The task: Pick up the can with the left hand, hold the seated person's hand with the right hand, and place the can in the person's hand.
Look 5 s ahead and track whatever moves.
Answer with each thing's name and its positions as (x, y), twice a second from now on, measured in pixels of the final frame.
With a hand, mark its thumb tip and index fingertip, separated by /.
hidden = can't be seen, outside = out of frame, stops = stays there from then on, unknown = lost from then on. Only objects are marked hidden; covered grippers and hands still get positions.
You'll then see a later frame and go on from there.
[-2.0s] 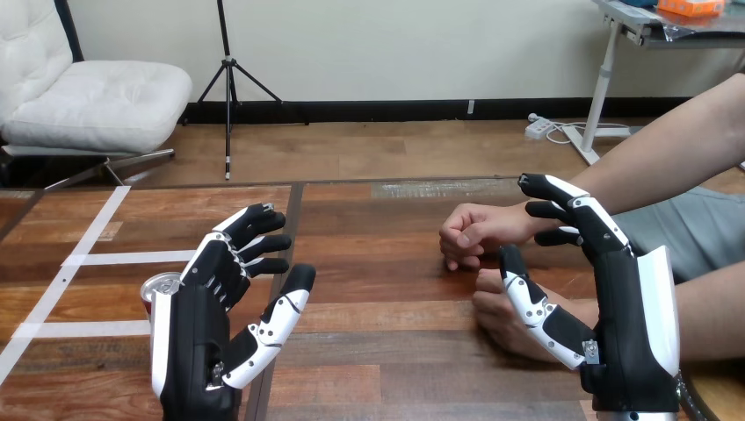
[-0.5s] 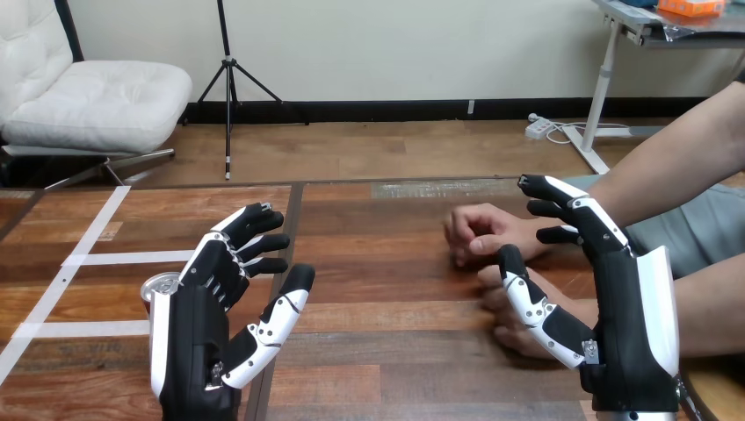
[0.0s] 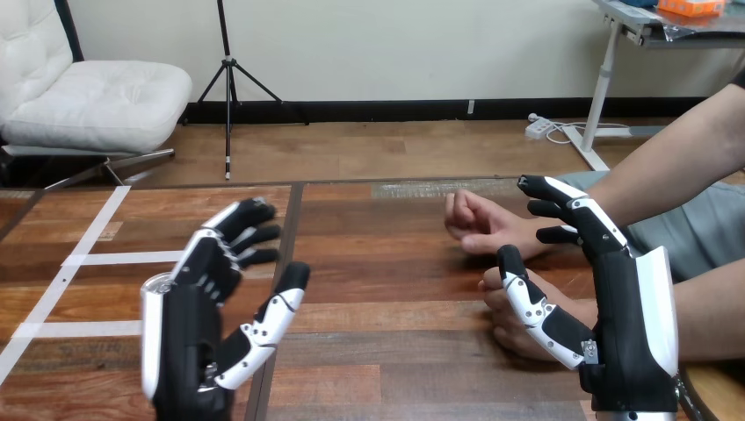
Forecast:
left robot hand: (300, 265)/(271, 209) (249, 256)/(190, 181) (218, 250)/(115, 173) (188, 244)/(41, 164) (190, 246)/(48, 172) (200, 249)/(77, 183) (221, 261)/(114, 203) (239, 267)/(138, 211) (243, 268)/(145, 213) (241, 273)/(145, 219) (242, 280)/(147, 227)
right robot hand: (506, 248)/(519, 181) (506, 248)/(520, 181) (505, 248)/(519, 182) (503, 249)/(517, 182) (502, 250)/(515, 184) (501, 251)/(514, 185) (501, 252)/(513, 186) (497, 254)/(510, 188) stops
human hand (farther) on the left: (464, 244)/(459, 223) (461, 241)/(475, 231) (467, 245)/(472, 239) (474, 250)/(470, 246) (479, 251)/(473, 245) (483, 251)/(478, 241) stops
human hand (nearer) on the right: (508, 270)/(483, 280) (504, 272)/(481, 278) (501, 269)/(476, 278) (499, 266)/(471, 279) (504, 260)/(474, 280) (512, 254)/(478, 280) (513, 250)/(479, 279) (517, 246)/(481, 278) (518, 245)/(481, 278) (521, 243)/(482, 278) (523, 240)/(483, 278)

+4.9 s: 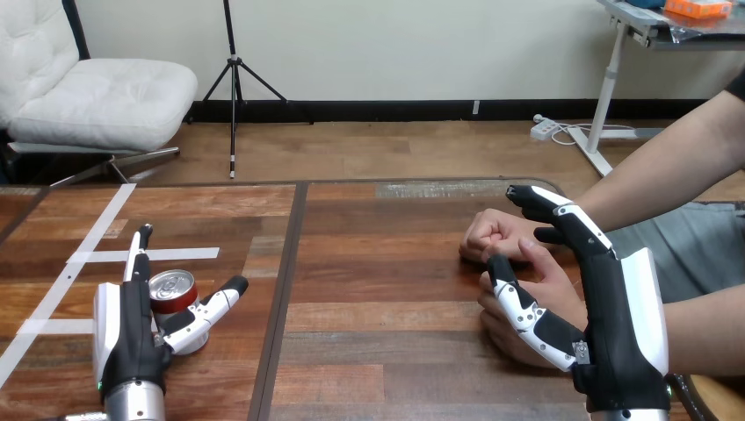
left robot hand: (242, 279)/(147, 227) (242, 281)/(146, 228) (239, 281)/(144, 229) (239, 287)/(144, 233) (239, 291)/(145, 236) (231, 286)/(132, 232) (223, 280)/(119, 228) (223, 283)/(119, 233) (223, 287)/(119, 239) (226, 291)/(125, 245) (232, 295)/(138, 252)
human hand (nearer) on the right: (523, 241)/(483, 278) (522, 240)/(483, 278) (521, 241)/(483, 278) (521, 241)/(483, 278) (519, 242)/(483, 278) (515, 253)/(482, 282) (510, 264)/(481, 286) stops

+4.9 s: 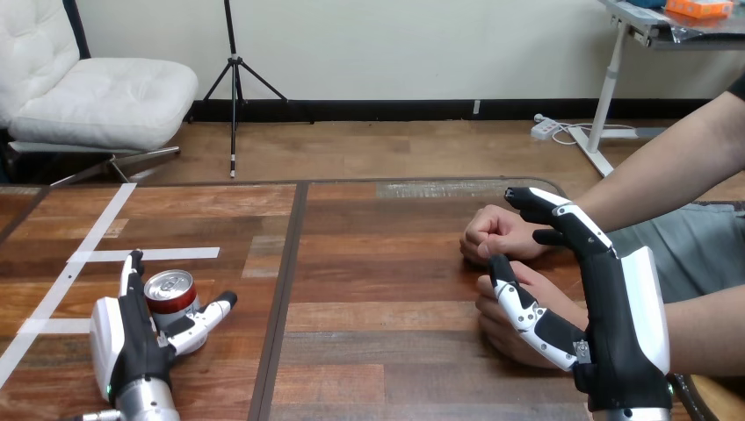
left robot hand: (232, 295)/(137, 252) (232, 293)/(141, 250) (232, 290)/(145, 247) (230, 288)/(148, 245) (226, 287)/(152, 248) (221, 285)/(159, 255) (216, 283)/(167, 261) (215, 283)/(171, 264) (216, 283)/(174, 265) (223, 282)/(182, 265) (230, 281)/(192, 265)

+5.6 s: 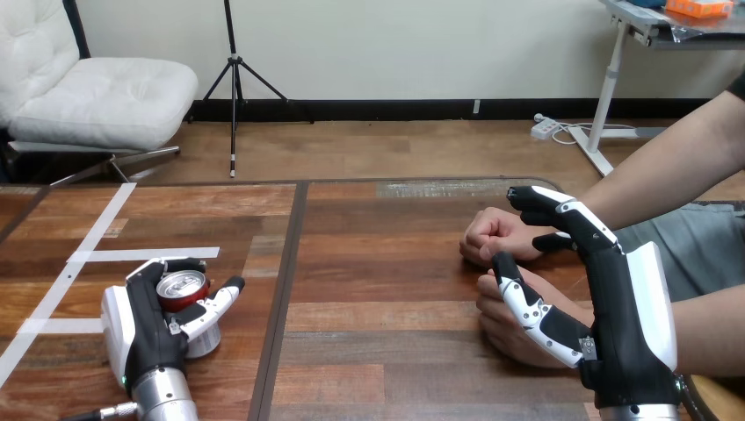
red and white drink can: (189, 313) (189, 313) (189, 314) (190, 314) (193, 314) (200, 312) (205, 310) (205, 309) (203, 309) stops
left robot hand: (240, 280)/(204, 265) (240, 273)/(204, 257) (241, 266)/(205, 250) (244, 264)/(209, 248) (249, 268)/(215, 250) (256, 276)/(221, 251) (258, 291)/(219, 256) (253, 307)/(214, 260) (246, 321)/(209, 263) (239, 335)/(204, 266) (241, 324)/(205, 269)

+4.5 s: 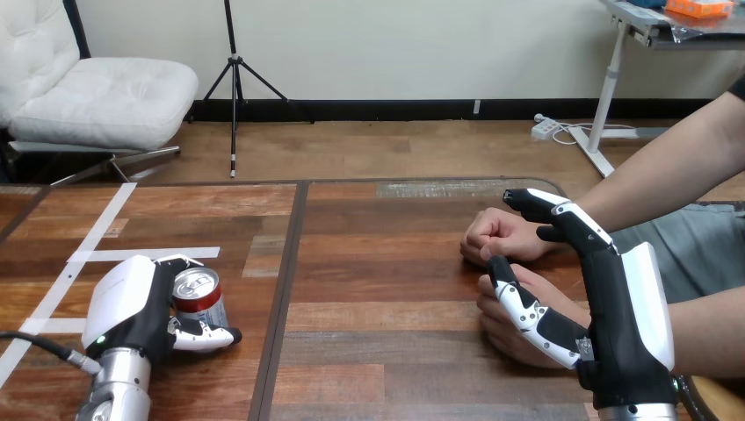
red and white drink can: (201, 308) (198, 309) (200, 305) (202, 300) (205, 295) (212, 294) (218, 294) (229, 291) (242, 286) (257, 282) (265, 281)
left robot hand: (239, 335)/(204, 266) (241, 324)/(205, 269) (244, 316)/(207, 266) (247, 308)/(210, 262) (252, 302)/(215, 258) (259, 302)/(222, 259) (266, 301)/(230, 259) (276, 300)/(241, 257) (290, 297)/(256, 252) (305, 294)/(271, 248) (314, 294)/(281, 247)
right robot hand: (496, 259)/(505, 195) (495, 260)/(504, 197) (495, 261)/(504, 198) (495, 261)/(504, 198) (495, 261)/(504, 198) (494, 262)/(504, 198) (493, 262)/(504, 199) (493, 270)/(505, 202) (502, 298)/(509, 212) (521, 333)/(520, 231) (550, 365)/(539, 257)
human hand (nearer) on the right: (508, 266)/(482, 281) (508, 266)/(482, 281) (507, 266)/(482, 281) (506, 266)/(482, 281) (505, 266)/(482, 281) (503, 267)/(482, 281) (501, 268)/(482, 281) (497, 269)/(482, 282) (493, 271)/(481, 282) stops

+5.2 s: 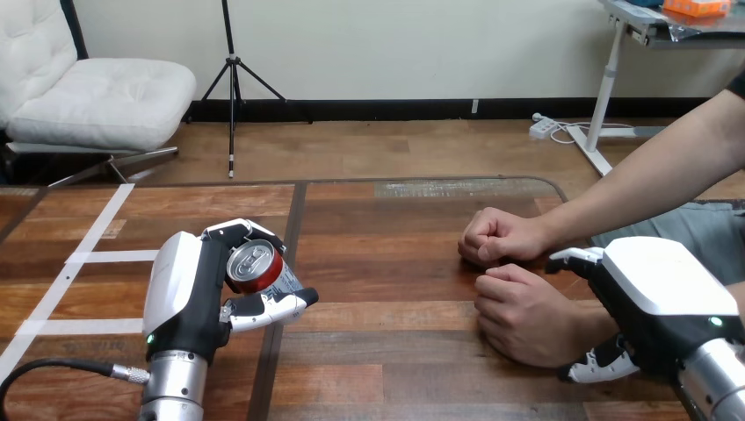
right robot hand: (561, 374)/(547, 266) (576, 381)/(555, 278) (584, 378)/(558, 278) (593, 377)/(562, 280) (602, 385)/(572, 289) (604, 386)/(574, 292) (606, 385)/(578, 292) (614, 394)/(588, 300) (621, 401)/(598, 305) stops

